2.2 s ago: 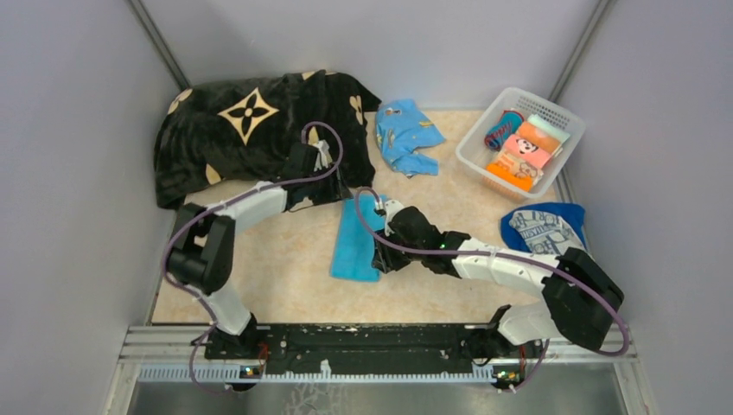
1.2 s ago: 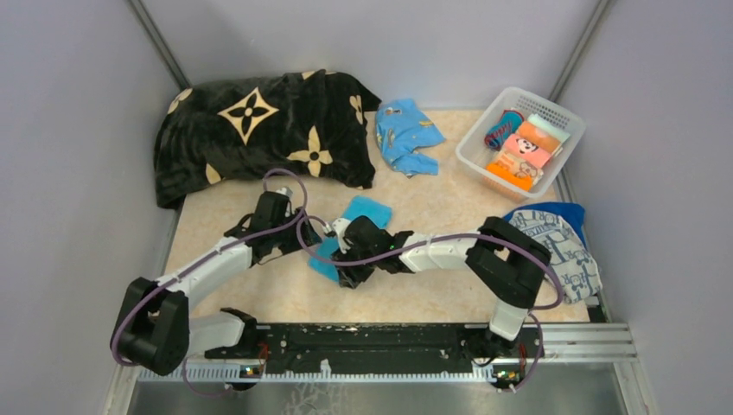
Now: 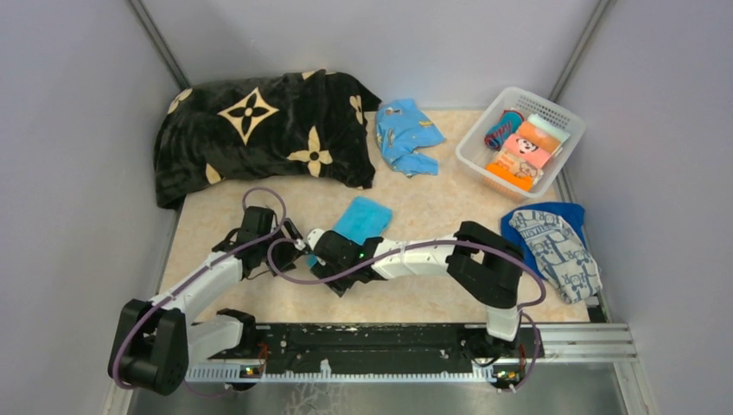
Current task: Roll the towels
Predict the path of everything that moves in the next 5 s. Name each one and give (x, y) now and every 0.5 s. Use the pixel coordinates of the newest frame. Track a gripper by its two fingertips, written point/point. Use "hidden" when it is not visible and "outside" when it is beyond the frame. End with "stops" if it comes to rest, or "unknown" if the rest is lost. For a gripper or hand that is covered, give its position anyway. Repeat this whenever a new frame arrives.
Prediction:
robot's left gripper: (296, 265)/(314, 251) (298, 266)/(316, 251) (307, 273)/(323, 258) (313, 278)/(323, 268) (309, 269)/(315, 264) (307, 268)/(311, 265) (292, 269)/(311, 256) (296, 286)/(315, 273) (305, 279)/(323, 266) (310, 275)/(327, 263) (313, 274)/(327, 263)
robot's right gripper: (334, 288)/(343, 275) (340, 278)/(342, 276) (338, 279)/(339, 278) (336, 280)/(337, 279) (336, 283)/(337, 282) (335, 282)/(337, 281) (341, 279)/(342, 279) (342, 279)/(343, 279) (343, 280)/(346, 281) (337, 277)/(347, 275) (347, 277)/(352, 274)

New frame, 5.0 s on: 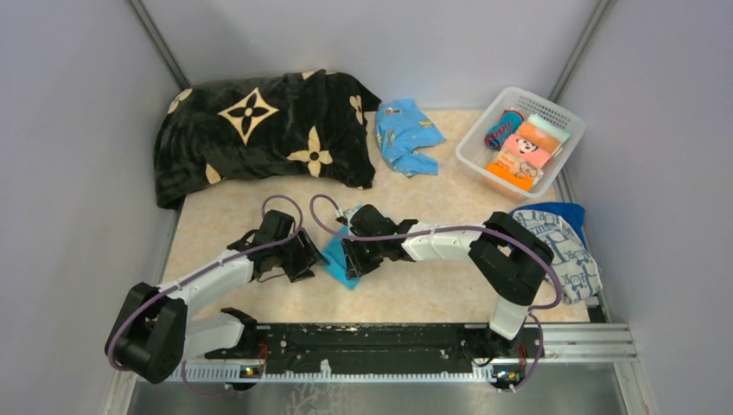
robot's left gripper: (314, 274)/(327, 263) (317, 272)/(329, 263) (317, 272)/(328, 263) (317, 272)/(328, 263) (317, 272)/(330, 262) (317, 272)/(328, 261) (320, 269)/(329, 261) (306, 270)/(325, 256) (298, 277)/(320, 261) (305, 283)/(322, 269) (313, 276)/(324, 268)
robot's right gripper: (347, 276)/(352, 274) (349, 275)/(356, 268) (332, 284)/(338, 276) (338, 282)/(344, 272) (342, 285)/(349, 274) (343, 284)/(349, 274) (346, 279)/(349, 275) (342, 280)/(343, 279) (341, 283)/(342, 283) stops

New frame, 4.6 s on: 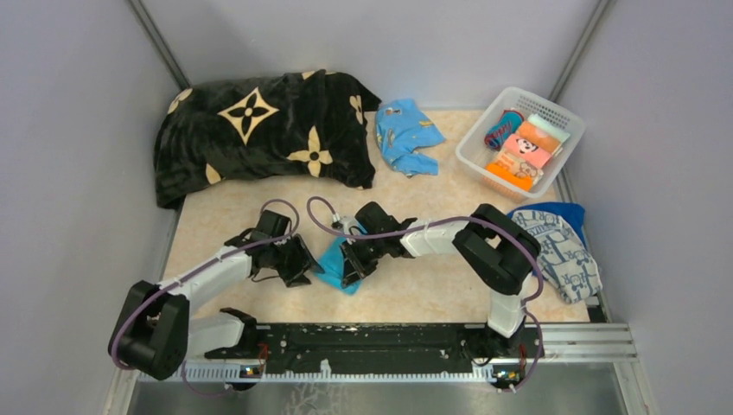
robot's left gripper: (310, 281)/(322, 271) (307, 276)/(324, 263) (303, 276)/(323, 262) (312, 273)/(326, 264) (314, 272)/(321, 267) (301, 278)/(323, 265) (315, 278)/(330, 266) (322, 273)/(331, 265) (323, 272)/(332, 264) (322, 272)/(332, 263) (308, 265)/(326, 251)
robot's right gripper: (342, 285)/(343, 285) (342, 286)/(343, 286) (345, 281)/(346, 281) (345, 281)/(346, 281) (345, 279)/(346, 279) (352, 279)/(352, 280) (352, 279)/(353, 280) (346, 274)/(354, 270) (342, 289)/(349, 275) stops

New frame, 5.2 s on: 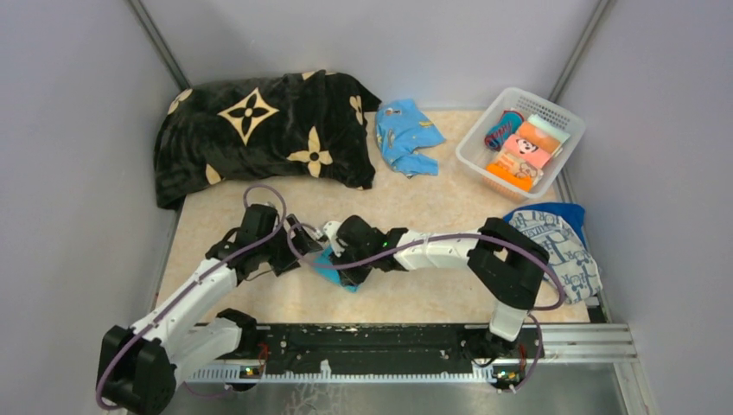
robot's left gripper: (301, 263)/(321, 247) (306, 277)/(325, 261) (319, 274)/(332, 261) (321, 273)/(333, 261) (321, 273)/(333, 261) (313, 273)/(330, 258) (308, 273)/(327, 256) (320, 270)/(332, 258) (323, 268)/(333, 258) (323, 268)/(333, 258) (314, 269)/(331, 254)
robot's right gripper: (342, 282)/(344, 279) (342, 279)/(344, 278) (344, 276)/(350, 273) (342, 286)/(352, 270) (343, 286)/(349, 269) (346, 276)/(349, 269) (341, 279)/(343, 276) (341, 276)/(346, 275) (338, 278)/(350, 262) stops

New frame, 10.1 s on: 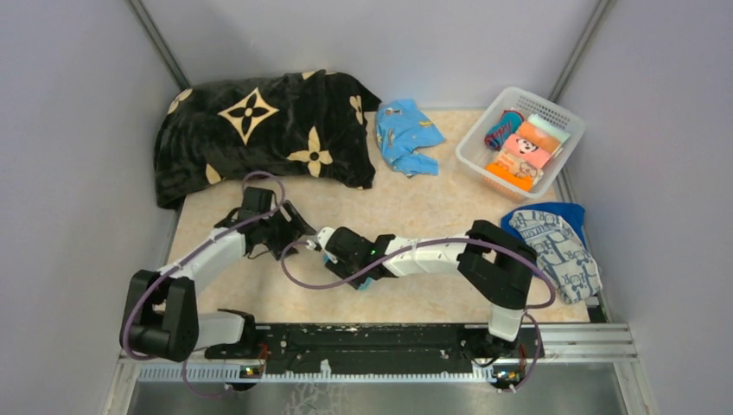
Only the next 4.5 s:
plain turquoise towel: (347, 269) (408, 231) (477, 157) (486, 145) (481, 151) hidden hidden hidden (484, 150) (484, 150)
robot's left gripper: (298, 250)/(316, 233) (260, 203)/(284, 189) (250, 200)/(279, 190) (249, 201)/(278, 192) (249, 202)/(278, 192) (249, 202)/(278, 193) (248, 204)/(278, 194) (249, 205)/(278, 196) (248, 205)/(278, 195) (252, 198)/(284, 193)
robot's right gripper: (350, 278)/(355, 270) (404, 236)/(413, 232) (485, 141)/(496, 144) (487, 144)/(496, 145) (475, 155)/(484, 157) (473, 164)/(482, 166) (471, 162)/(483, 167) (470, 160)/(487, 166) (472, 151)/(493, 161) (502, 159)/(530, 172)

